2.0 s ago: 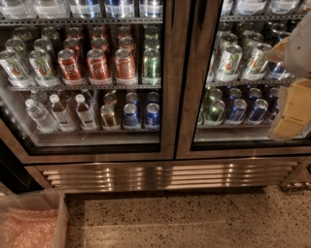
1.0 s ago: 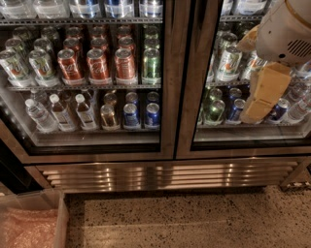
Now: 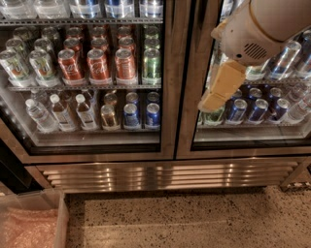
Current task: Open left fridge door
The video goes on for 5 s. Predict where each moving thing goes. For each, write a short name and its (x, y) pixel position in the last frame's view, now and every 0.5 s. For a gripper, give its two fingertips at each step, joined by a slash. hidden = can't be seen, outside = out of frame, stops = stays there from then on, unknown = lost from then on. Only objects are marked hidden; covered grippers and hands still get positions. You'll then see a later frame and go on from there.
robot gripper: (202, 108)/(213, 34) (178, 94)/(192, 19) (178, 96)/(198, 26) (174, 97)/(199, 34) (164, 91)/(190, 34) (164, 90)/(189, 33) (164, 88)/(189, 32) (163, 86)/(187, 29) (160, 85)/(185, 24) (158, 74)/(185, 12) (157, 72)/(185, 8)

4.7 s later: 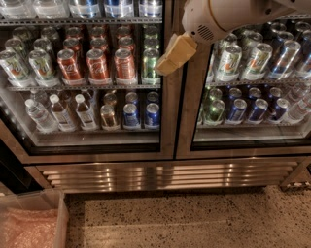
robot gripper: (157, 71)/(185, 7) (157, 72)/(186, 8) (157, 73)/(187, 10) (154, 73)/(185, 10) (154, 74)/(185, 10) (153, 75)/(185, 11) (154, 75)/(185, 11) (155, 58)/(178, 17) (159, 48)/(175, 23) (162, 41)/(173, 26) (165, 38)/(174, 25)

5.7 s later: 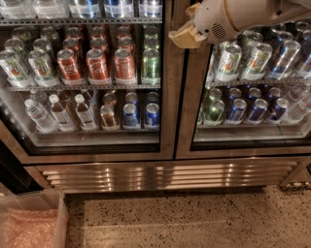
robot gripper: (170, 34)/(176, 24) (170, 33)/(177, 23) (170, 32)/(177, 23) (171, 32)/(177, 22) (171, 32)/(177, 22) (171, 32)/(177, 22) (171, 32)/(177, 22) (171, 32)/(177, 22) (170, 32)/(175, 22) (168, 34)/(173, 21) (164, 42)/(174, 19)

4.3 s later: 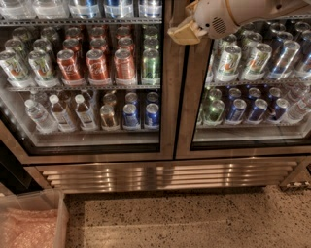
robot gripper: (169, 32)/(173, 21) (165, 39)/(174, 20) (162, 46)/(174, 18) (161, 49)/(175, 18) (164, 42)/(173, 20) (168, 34)/(172, 22) (169, 32)/(171, 23) (168, 33)/(170, 24) stops

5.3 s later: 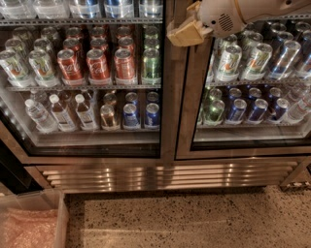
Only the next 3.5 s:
robot gripper: (168, 35)/(170, 25) (168, 37)/(169, 28) (168, 37)/(170, 28) (162, 38)/(170, 20) (152, 46)/(159, 25) (155, 53)/(170, 19) (157, 67)/(189, 7) (161, 69)/(190, 5)

